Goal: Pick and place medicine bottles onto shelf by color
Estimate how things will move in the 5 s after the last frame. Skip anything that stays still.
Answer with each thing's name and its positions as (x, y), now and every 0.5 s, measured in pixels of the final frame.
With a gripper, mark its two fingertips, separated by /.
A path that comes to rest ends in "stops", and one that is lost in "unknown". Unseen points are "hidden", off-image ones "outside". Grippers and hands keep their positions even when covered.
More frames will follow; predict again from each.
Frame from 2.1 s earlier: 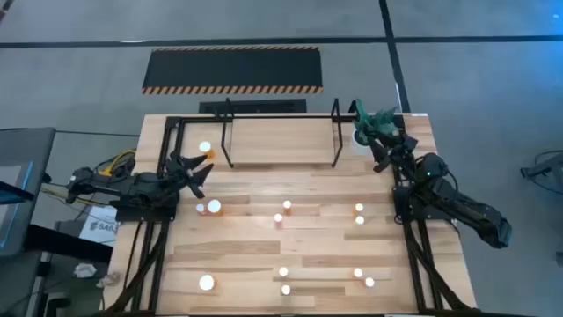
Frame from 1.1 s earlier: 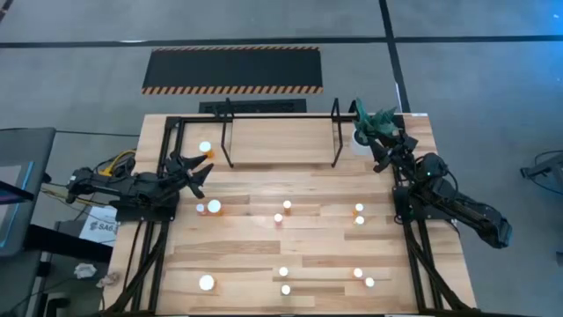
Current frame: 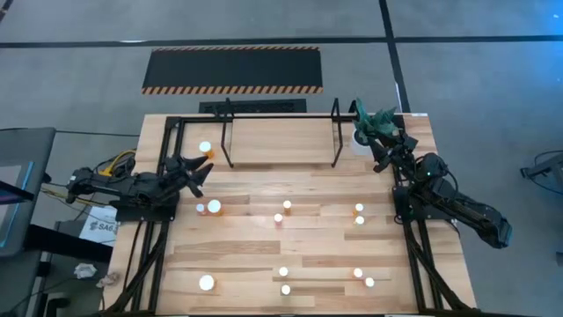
robot's left gripper: (209, 158)/(214, 165) (211, 159)/(214, 165) (203, 156)/(201, 164) (207, 143)/(201, 150) (239, 150)/(244, 158) (203, 148)/(213, 155) (185, 128)/(201, 134) (191, 134)/(207, 137) (198, 148)/(213, 149) stops

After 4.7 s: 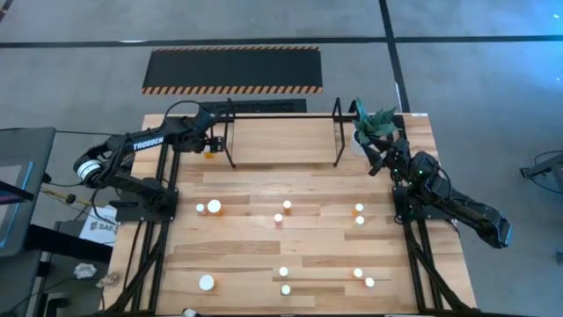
robot's left gripper: (198, 147)/(213, 148) (199, 147)/(210, 147) (200, 145)/(210, 145) (195, 128)/(205, 128) (195, 95)/(205, 96) (227, 97)/(236, 100) (250, 109)/(259, 114) (252, 119)/(261, 123) (251, 117)/(261, 121) (258, 116)/(265, 124) (257, 115)/(259, 125)

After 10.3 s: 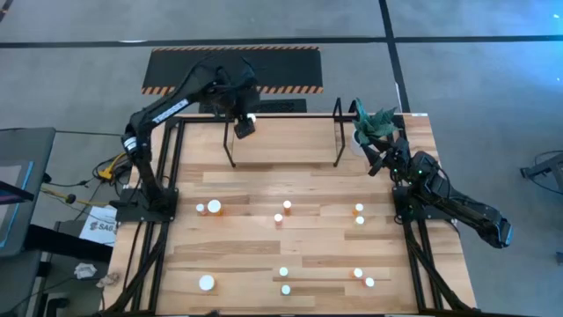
robot's left gripper: (241, 114)/(248, 128) (211, 162)/(224, 172) (206, 193)/(219, 204) (210, 201)/(221, 213) (212, 204)/(221, 213) (217, 205)/(224, 212) (238, 178)/(244, 186) (251, 150)/(256, 159) (249, 138)/(255, 145) (246, 134)/(252, 141) (249, 129)/(254, 137)

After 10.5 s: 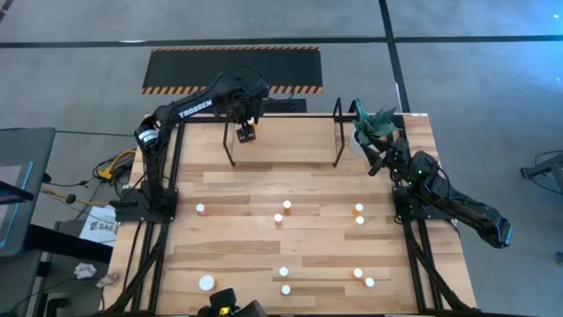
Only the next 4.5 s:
robot's left gripper: (242, 119)/(246, 133) (236, 133)/(242, 148) (202, 181)/(213, 193) (195, 203)/(209, 212) (197, 205)/(207, 211) (200, 207)/(206, 210) (209, 206)/(213, 209) (233, 178)/(237, 182) (256, 146)/(258, 151) (269, 128)/(271, 133)

